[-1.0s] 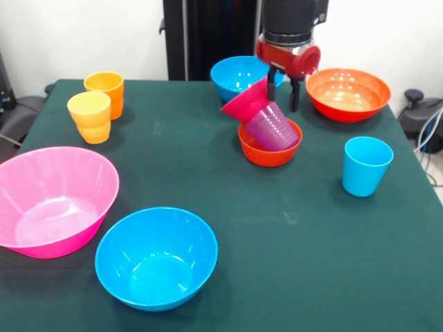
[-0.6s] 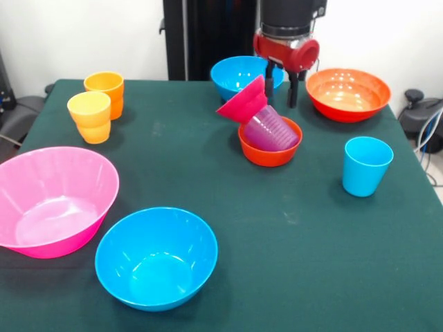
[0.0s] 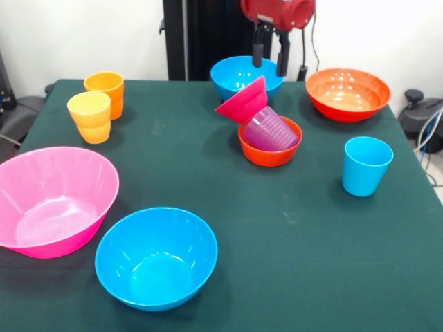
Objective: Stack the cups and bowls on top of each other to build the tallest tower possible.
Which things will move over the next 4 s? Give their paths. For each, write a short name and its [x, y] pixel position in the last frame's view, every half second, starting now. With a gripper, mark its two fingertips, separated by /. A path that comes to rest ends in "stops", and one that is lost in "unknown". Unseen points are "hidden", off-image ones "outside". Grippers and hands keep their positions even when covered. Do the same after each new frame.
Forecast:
small pink bowl: [244, 102] [244, 102] [244, 102] [204, 108] [193, 97] [195, 95] stops
gripper: [278, 75]/[261, 68] [286, 68]/[268, 61] [288, 90]/[270, 81] [264, 94]/[248, 84] [253, 71]/[238, 60] [253, 77]/[238, 67] [257, 82]/[241, 71] [256, 81]/[241, 70] [230, 84]/[215, 73]

